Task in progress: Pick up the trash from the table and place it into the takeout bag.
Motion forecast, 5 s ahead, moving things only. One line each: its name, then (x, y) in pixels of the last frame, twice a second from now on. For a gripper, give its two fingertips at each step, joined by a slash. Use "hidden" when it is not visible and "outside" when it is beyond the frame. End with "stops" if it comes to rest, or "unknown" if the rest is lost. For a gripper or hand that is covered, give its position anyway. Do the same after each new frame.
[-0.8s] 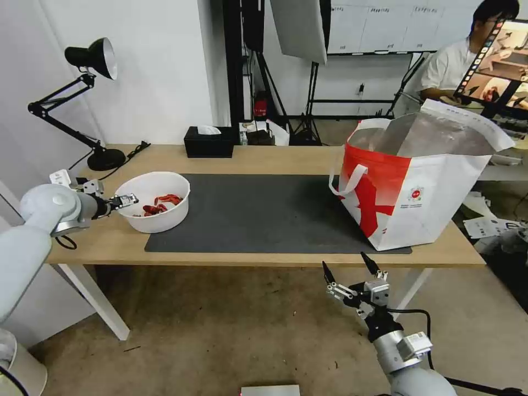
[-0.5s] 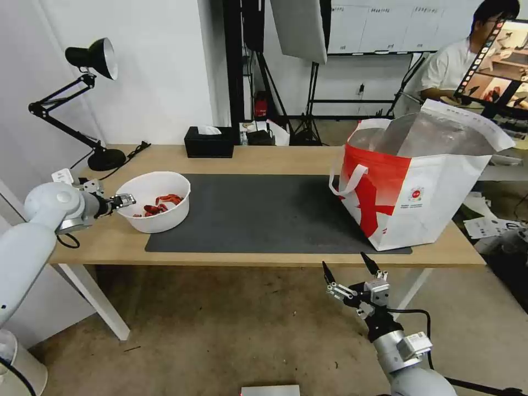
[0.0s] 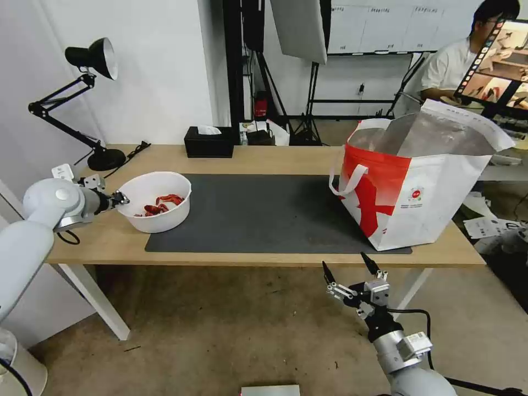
white plastic bowl with crayfish shells: (154, 201) (159, 200) (196, 139) (253, 97) (341, 80) (401, 78) (412, 105) (409, 138) (393, 171) hidden hidden
robot's left gripper: (120, 203)/(128, 199) (127, 197)/(127, 197) (135, 153)/(136, 153) (221, 61)/(222, 61) (323, 48)/(323, 48) (370, 47)/(370, 47) (376, 79)/(377, 79) (379, 120)/(379, 120) (373, 142)/(384, 145) (355, 117)/(389, 125) (263, 103)/(302, 111)

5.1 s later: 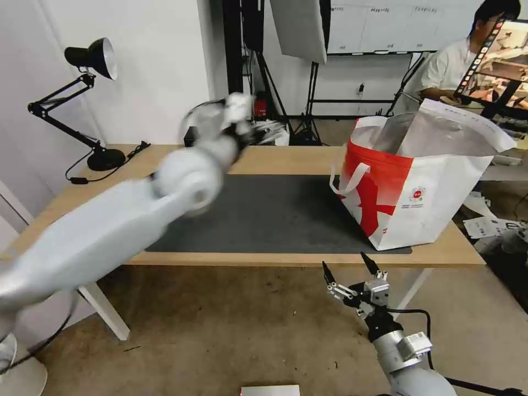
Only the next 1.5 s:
robot's left gripper: (240, 112)/(279, 119) (148, 150)/(190, 154) (120, 237)/(163, 233) (129, 260)/(170, 254)

